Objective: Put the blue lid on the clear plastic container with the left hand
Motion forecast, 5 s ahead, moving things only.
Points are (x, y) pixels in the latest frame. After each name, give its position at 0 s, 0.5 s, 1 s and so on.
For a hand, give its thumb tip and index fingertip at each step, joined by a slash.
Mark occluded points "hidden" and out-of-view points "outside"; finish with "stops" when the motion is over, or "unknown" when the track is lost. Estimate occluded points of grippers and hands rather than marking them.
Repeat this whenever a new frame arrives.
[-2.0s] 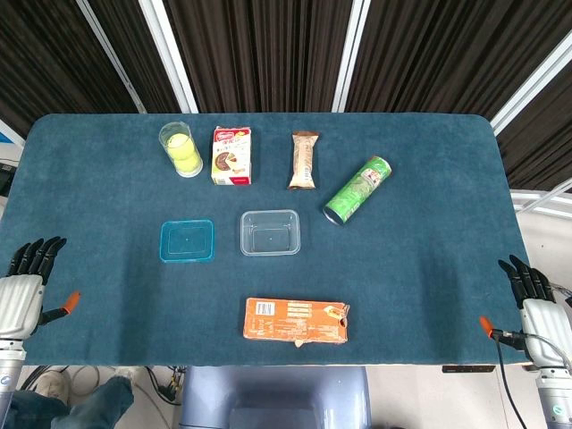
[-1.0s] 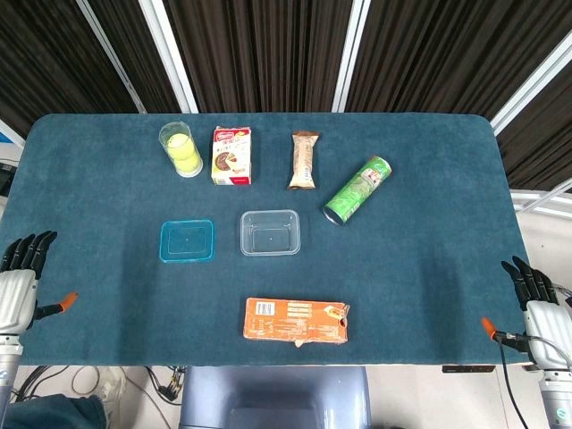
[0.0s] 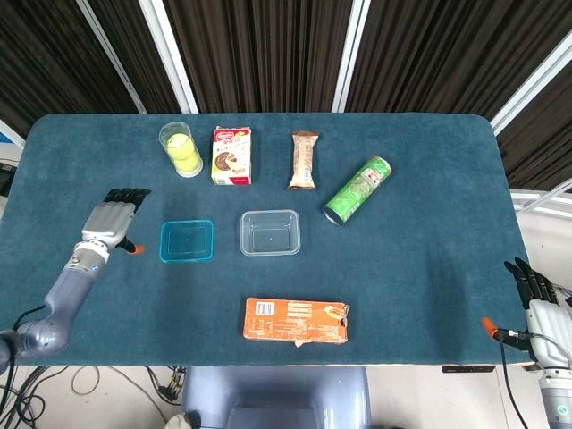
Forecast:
blue plastic lid: (187, 240) (187, 240) (187, 240) (187, 240) (187, 240) (187, 240) (187, 239) (182, 236) (186, 229) (209, 223) (246, 223)
left robot hand: (142, 249)/(150, 190) (162, 256)/(174, 200) (171, 264)/(183, 209) (182, 266)/(198, 212) (185, 266)/(199, 212) (186, 265)/(200, 211) (187, 264)/(201, 210) (181, 260)/(195, 206) (184, 254)/(200, 198) (205, 247)/(224, 190) (243, 247)/(262, 190)

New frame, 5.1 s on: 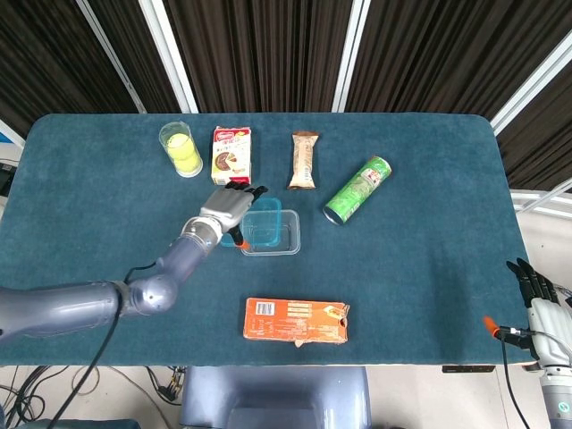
blue plastic lid: (251, 223) (259, 225) (263, 227) (267, 229) stops
left robot hand: (248, 247)/(267, 189) (257, 249)/(273, 192) (261, 250)/(278, 195) (265, 253)/(282, 198) (266, 255)/(284, 200) stops

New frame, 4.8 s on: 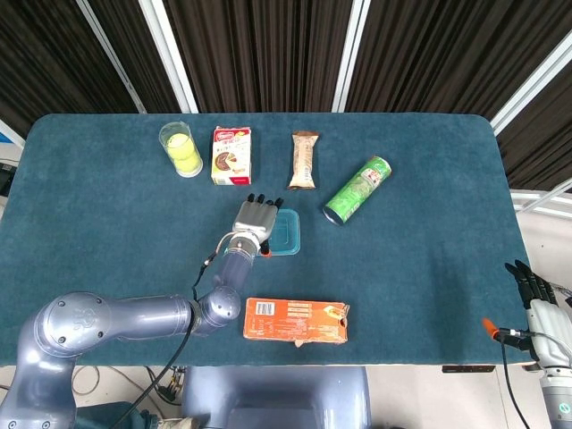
left robot hand: (269, 256)/(282, 199) (270, 256)/(282, 199) (269, 256)/(281, 200) (266, 252)/(279, 198) (264, 250)/(280, 195) (262, 232)/(278, 193) (265, 216)/(275, 194) (262, 211)/(270, 194) (251, 209)/(258, 191) stops

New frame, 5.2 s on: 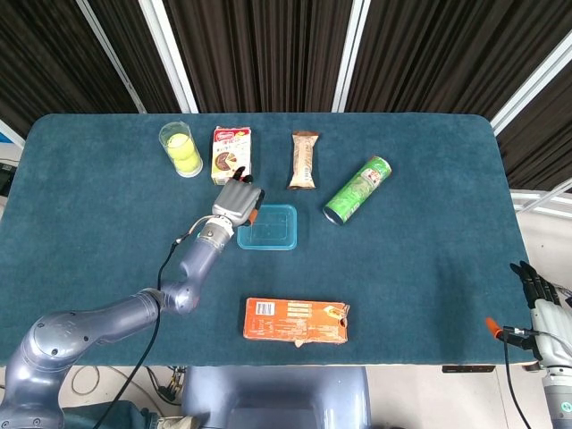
left robot hand: (256, 211)/(263, 193) (257, 211)/(265, 194) (257, 212)/(265, 196) (257, 213)/(265, 197) (260, 211)/(268, 194) (273, 207)/(282, 190) (287, 207)/(298, 191) (290, 212)/(303, 196) stops

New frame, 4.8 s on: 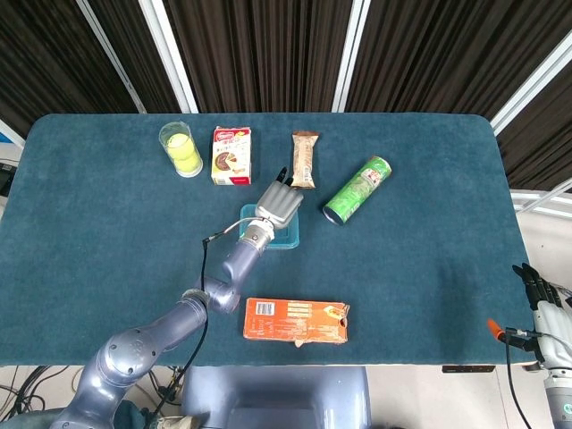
left robot hand: (290, 214)/(302, 198) (290, 214)/(301, 198) (290, 214)/(302, 198) (290, 214)/(301, 199) (290, 215)/(300, 200) (290, 215)/(300, 201) (293, 214)/(305, 198) (294, 233)/(309, 216) (291, 244)/(307, 228) (288, 245)/(303, 229) (284, 245)/(299, 229)

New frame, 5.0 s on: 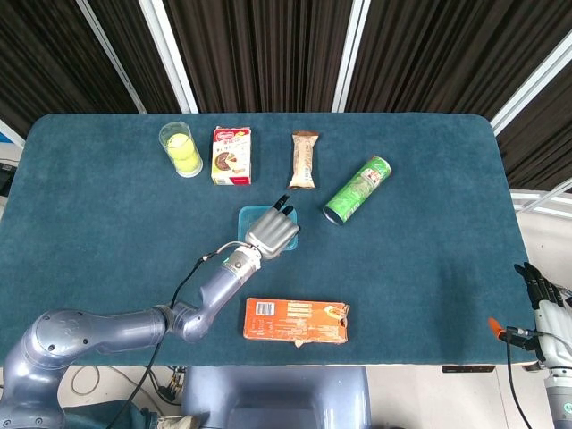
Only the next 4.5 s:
left robot hand: (284, 245)/(299, 229) (285, 247)/(301, 231) (286, 249)/(302, 233) (287, 251)/(302, 235) (287, 251)/(302, 235) (285, 250)/(300, 235) (285, 242)/(299, 222) (203, 241)/(213, 205) (110, 271)/(107, 225) (68, 298)/(55, 251)
right robot hand: (491, 318)/(514, 265) (491, 319)/(515, 265) (491, 319)/(515, 265) (491, 319)/(515, 265) (491, 318)/(516, 265) (492, 318)/(516, 265) (492, 318)/(516, 265) (490, 317)/(512, 262) (487, 315)/(504, 258) (481, 316)/(495, 259)

